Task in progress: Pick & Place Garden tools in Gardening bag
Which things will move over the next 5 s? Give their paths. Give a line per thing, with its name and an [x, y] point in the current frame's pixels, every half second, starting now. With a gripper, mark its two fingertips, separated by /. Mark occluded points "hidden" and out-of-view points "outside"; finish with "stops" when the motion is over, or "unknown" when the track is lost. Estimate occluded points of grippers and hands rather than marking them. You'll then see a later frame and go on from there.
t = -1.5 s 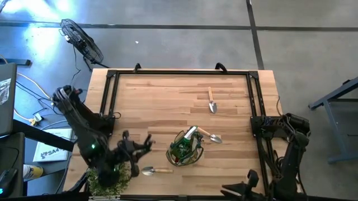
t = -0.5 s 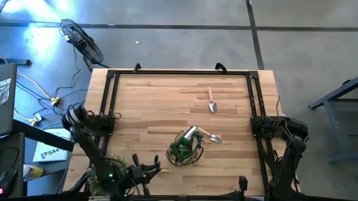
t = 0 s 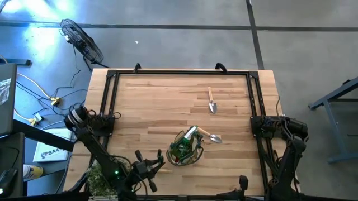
small wooden-handled rake: [162, 160] [165, 159] [167, 157] [170, 157] [172, 156] [173, 156] [174, 155] [176, 154] [178, 154] stops
robot's left gripper: [164, 160]/[165, 162] [163, 159]/[164, 161] [168, 157]/[169, 159] [170, 156]/[171, 158] [175, 153]/[176, 155] [175, 152]/[176, 154] [172, 151]/[173, 152] [178, 147]/[179, 148] [181, 149]/[183, 151] [177, 154]/[178, 155] [177, 153]/[178, 155]
robot's right gripper: [216, 199]/[217, 195] [210, 195]/[211, 192] [210, 196]/[210, 192] stops

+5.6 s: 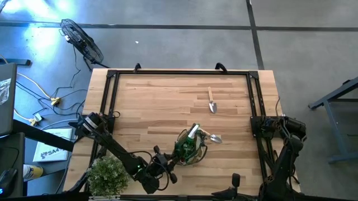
small wooden-handled rake: [178, 157] [178, 158] [178, 159] [178, 161] [178, 162] stops
robot's left gripper: [180, 154]/[181, 156] [181, 156]/[182, 158] [181, 158]/[182, 161] [182, 159]/[183, 162] [182, 157]/[186, 166] [181, 157]/[186, 168] [171, 170]/[176, 181] [163, 182]/[166, 196] [165, 180]/[164, 192] [166, 166]/[165, 177] [164, 165]/[164, 175]

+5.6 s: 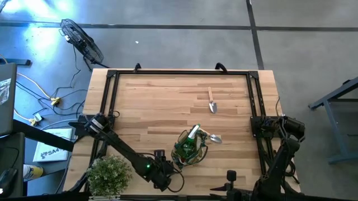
robot's left gripper: [166, 163]/[166, 172] [166, 169]/[166, 171] [160, 167]/[160, 170] [164, 178]/[164, 181] [179, 200]/outside outside outside outside outside outside outside
robot's right gripper: [210, 193]/[211, 190] [210, 194]/[210, 191] [210, 196]/[210, 192] outside/[205, 194] outside outside outside outside outside outside outside

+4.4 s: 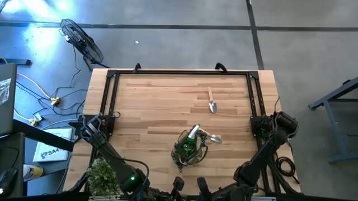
wooden-handled trowel: hidden hidden hidden hidden [202, 179] [199, 170] [196, 162] [193, 160] [191, 160] stops
robot's left gripper: outside outside [194, 198]/outside [195, 189]/[194, 199] [185, 181]/[184, 191] [172, 173]/[172, 182] [170, 171]/[170, 180] stops
robot's right gripper: outside outside outside outside [207, 193]/[207, 190] [194, 175]/[194, 172] [194, 168]/[195, 166] [191, 163]/[192, 160] [185, 162]/[186, 160] [185, 166]/[187, 160] [182, 167]/[185, 156]

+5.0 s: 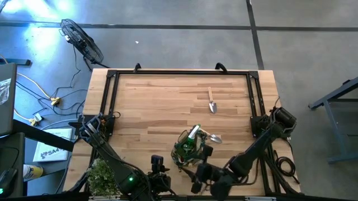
robot's left gripper: [169, 169]/[169, 178] [165, 171]/[164, 179] [163, 168]/[161, 176] [165, 158]/[164, 165] [161, 160]/[161, 168] [160, 157]/[160, 164] [158, 154]/[158, 161] [159, 153]/[160, 160] [160, 154]/[160, 161] stops
robot's right gripper: [182, 167]/[185, 156] [201, 150]/[208, 139] [207, 104]/[214, 96] [215, 89]/[223, 85] [210, 87]/[217, 84] [209, 90]/[216, 87] [209, 96]/[216, 93] [207, 95]/[213, 93] stops

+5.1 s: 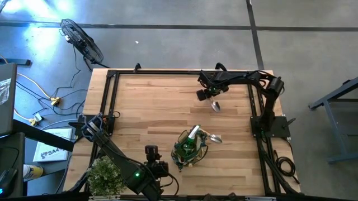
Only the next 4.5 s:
wooden-handled trowel: [213, 100] [220, 99] [227, 98] [235, 103] [225, 137] [219, 150] [212, 147] [206, 145] [202, 147] [199, 148]
robot's left gripper: [161, 156]/[161, 163] [161, 157]/[161, 164] [164, 153]/[164, 161] [167, 147]/[167, 155] [168, 145]/[168, 152] stops
robot's right gripper: [209, 96]/[211, 95] [209, 95]/[210, 94] [210, 84]/[212, 83] [228, 98]/[228, 96] [219, 135]/[219, 133] [216, 154]/[215, 151] [203, 150]/[203, 147] [202, 148]/[201, 146] [203, 151]/[202, 148] [195, 155]/[194, 152]

